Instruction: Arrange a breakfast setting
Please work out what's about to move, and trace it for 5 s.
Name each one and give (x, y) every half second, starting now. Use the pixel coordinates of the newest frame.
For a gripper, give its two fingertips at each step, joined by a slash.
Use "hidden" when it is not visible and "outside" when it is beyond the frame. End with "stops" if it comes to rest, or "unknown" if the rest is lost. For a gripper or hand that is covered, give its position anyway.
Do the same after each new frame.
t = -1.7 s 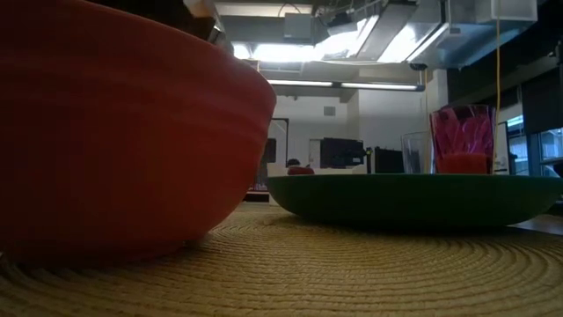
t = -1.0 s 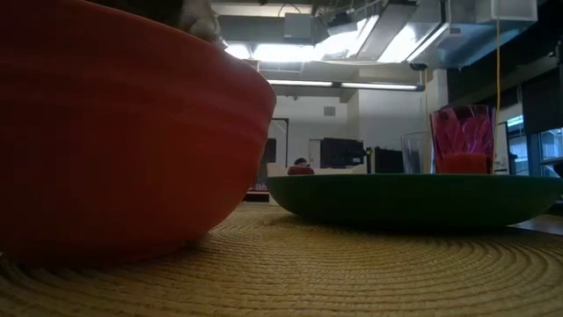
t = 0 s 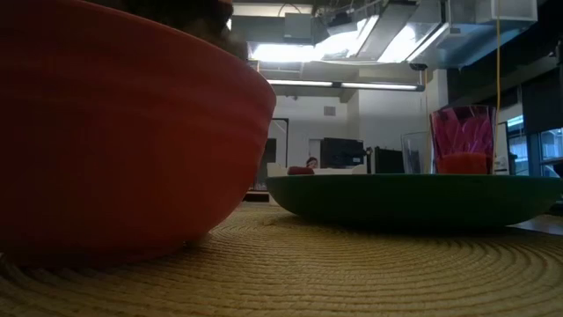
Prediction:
orange bread bag: (189, 57) (177, 37) (164, 17) (184, 3) (234, 7) (235, 17) (216, 26) (208, 27) (205, 22) stops
robot's left gripper: outside outside outside outside outside (184, 7)/outside (156, 32)/(155, 25) (151, 32)/(149, 24) (151, 31)/(149, 23) (152, 32)/(149, 24) (152, 38)/(150, 27)
robot's right gripper: outside outside outside outside outside outside outside outside outside/(273, 1) outside outside

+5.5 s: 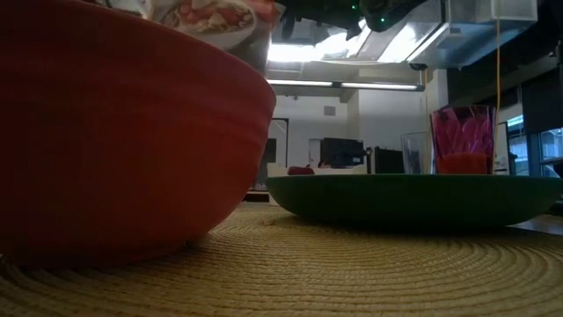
orange bread bag: (209, 28) (194, 42) (174, 43) (154, 44) (151, 45) (153, 53) (154, 59) (156, 60) (158, 51) (158, 56) (158, 58)
robot's left gripper: (145, 35)/(142, 13) outside outside outside outside outside outside outside outside outside outside
robot's right gripper: outside outside (203, 17)/(203, 17) (193, 54)/(193, 54) (193, 64)/(194, 66) (189, 49)/(193, 62) (190, 28)/(194, 50) (193, 21)/(197, 40) (202, 48)/(202, 63) (236, 78)/(232, 85) (246, 82)/(248, 85)

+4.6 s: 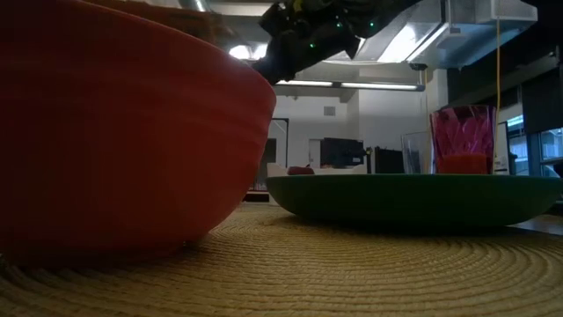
robot's left gripper: outside outside outside outside outside (197, 5)/outside (180, 65)/(190, 58) (177, 85)/(183, 83) (186, 106)/(191, 102) (184, 116)/(187, 111) (182, 129)/(184, 126)
robot's right gripper: (238, 79)/(236, 86) (246, 83)/(248, 85) (245, 78)/(251, 78) (243, 53)/(247, 62) (215, 69)/(218, 75) (202, 86)/(207, 92) (198, 97)/(206, 105) (198, 79)/(201, 93) (212, 49)/(215, 64) (233, 42)/(236, 53) (233, 42)/(236, 54)

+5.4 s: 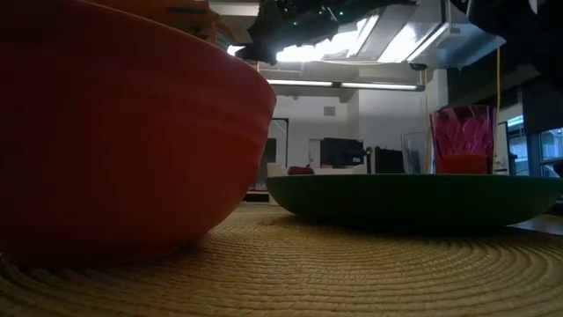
slice of bread: (229, 60) (229, 60) (232, 53) (235, 45) (240, 39) (263, 30) (314, 27) (390, 55) (442, 103) (454, 154) (456, 163)
robot's left gripper: (182, 128)/(183, 128) (187, 105)/(187, 105) (205, 55)/(205, 55) (218, 32)/(218, 32) (228, 25)/(229, 25) (223, 4)/outside outside outside stops
robot's right gripper: (233, 42)/(236, 55) (233, 44)/(236, 56) (233, 48)/(238, 57) (237, 41)/(241, 51) (237, 38)/(237, 40) (256, 25)/(256, 26) (310, 15)/(309, 16) (387, 20)/(387, 23) (438, 113)/(439, 116) (439, 165)/(442, 170) (443, 161)/(459, 187)

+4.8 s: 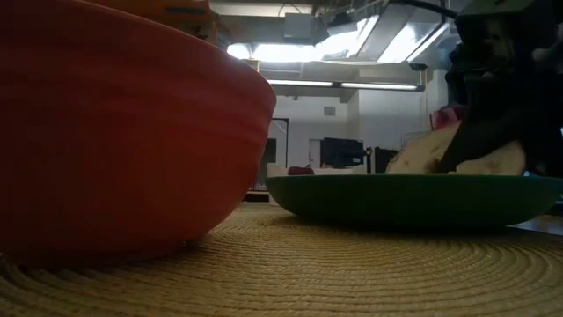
robot's right gripper: (442, 167)/(448, 177) (466, 174)/(493, 211) (463, 135)/(485, 159) (483, 149)/(500, 152) (409, 128)/(426, 137) (308, 15)/(315, 15) (303, 32)/(307, 36) (284, 88)/(286, 91) (293, 133)/(283, 136) (297, 156)/(286, 154) (307, 179)/(295, 177)

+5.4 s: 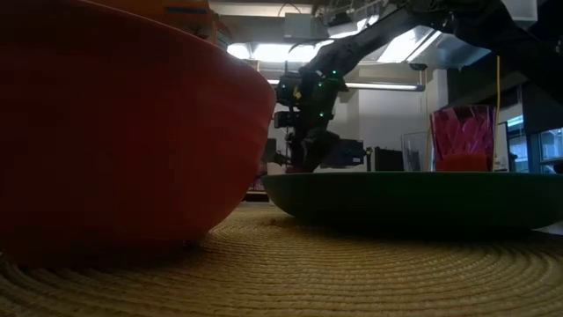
red apple: (301, 178) (301, 161) (300, 143) (299, 122) (298, 91) (311, 80) (315, 77) (327, 113) (337, 144) (340, 158) (344, 173)
robot's right gripper: (302, 179)/(292, 177) (302, 179)/(295, 177) (303, 164)/(297, 162) (299, 113)/(298, 119) (302, 81)/(298, 87) (311, 79)/(312, 84) (323, 60)/(322, 71) (313, 93)/(318, 107) (325, 135)/(332, 140) (337, 161)/(343, 165) (337, 161)/(344, 165)

